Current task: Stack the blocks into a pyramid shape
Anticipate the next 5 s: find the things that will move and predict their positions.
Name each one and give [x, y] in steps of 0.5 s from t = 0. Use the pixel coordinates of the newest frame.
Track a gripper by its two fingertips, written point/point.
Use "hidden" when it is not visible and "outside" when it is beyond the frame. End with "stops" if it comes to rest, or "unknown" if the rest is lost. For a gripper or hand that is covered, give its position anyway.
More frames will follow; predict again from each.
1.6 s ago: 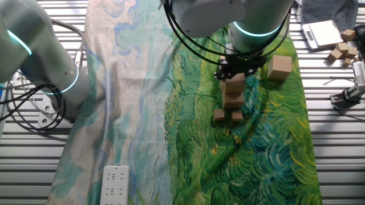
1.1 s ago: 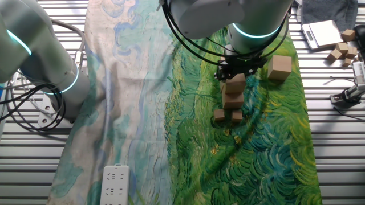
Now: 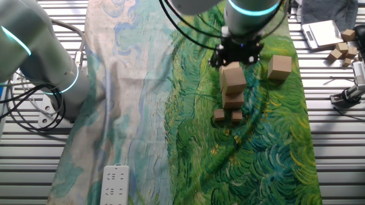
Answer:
gripper: [219, 67]/[244, 66] [220, 49]/[245, 52] [224, 32]/[247, 39] [233, 31]/[255, 38] [232, 32]/[254, 38] [231, 32]/[254, 38] [232, 32]/[254, 39] [230, 29]/[257, 39] [233, 25]/[258, 37] [247, 16]/[272, 29] [247, 22]/[272, 34]

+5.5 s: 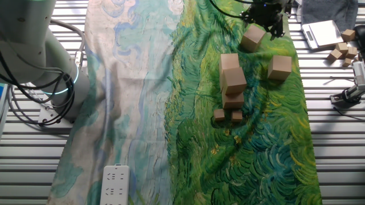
large wooden cube: [252, 39] [252, 39] [251, 38] [250, 38] [248, 37] [246, 35] [244, 33] [241, 40] [238, 48] [236, 54] [234, 56]
gripper: [246, 27]/[271, 39] [243, 29]/[267, 41] [240, 30]/[262, 43] [243, 33]/[258, 42] [244, 32]/[257, 40] [243, 27]/[257, 34] [236, 30]/[252, 35] [227, 38]/[244, 40] [228, 47]/[245, 47] [227, 55]/[244, 54] [227, 57]/[243, 56]

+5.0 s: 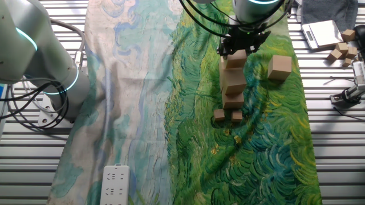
large wooden cube: [234, 56] [234, 60] [232, 61] [231, 62] stops
gripper: [227, 57]/[243, 56] [226, 61]/[243, 60] [223, 61]/[240, 61] [223, 63]/[240, 63] [223, 64]/[240, 64] [223, 64]/[240, 64] [223, 65]/[240, 65] [223, 65]/[240, 65] [223, 65]/[240, 65] [221, 63]/[243, 64] [217, 44]/[249, 47]

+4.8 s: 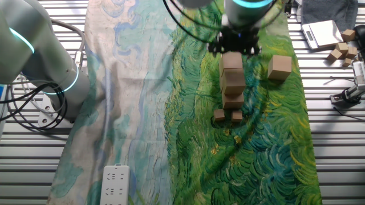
gripper: [217, 54]/[245, 57] [229, 34]/[259, 38] [243, 27]/[264, 30] [255, 34]/[272, 36] [260, 38]/[278, 40] [259, 39]/[277, 41] [260, 37]/[277, 41] [260, 38]/[277, 42] [266, 44]/[286, 47] [271, 58]/[295, 60] [271, 60]/[295, 62]

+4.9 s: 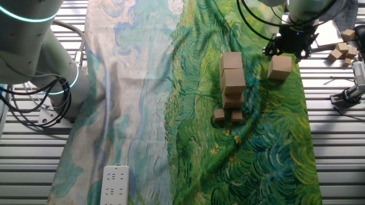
large wooden cube: [280, 68] [280, 68] [280, 68] [280, 68] [282, 68] [284, 65] [281, 56] [274, 51] [261, 53] [248, 55] [241, 57]
gripper: [270, 60]/[294, 62] [271, 62]/[295, 64] [271, 64]/[295, 66] [271, 63]/[294, 66] [274, 64]/[291, 67] [277, 61]/[295, 63] [275, 52]/[294, 55] [263, 46]/[283, 49] [249, 48]/[269, 52] [238, 50]/[258, 53] [231, 53]/[251, 54]

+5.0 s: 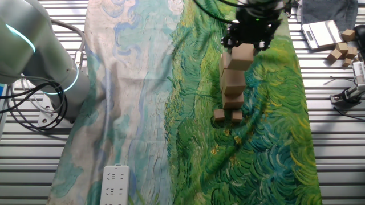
large wooden cube: [241, 57] [238, 58] [241, 60] [237, 63] stops
gripper: [232, 52]/[252, 54] [229, 54]/[250, 54] [231, 56]/[252, 55] [229, 59]/[249, 59] stops

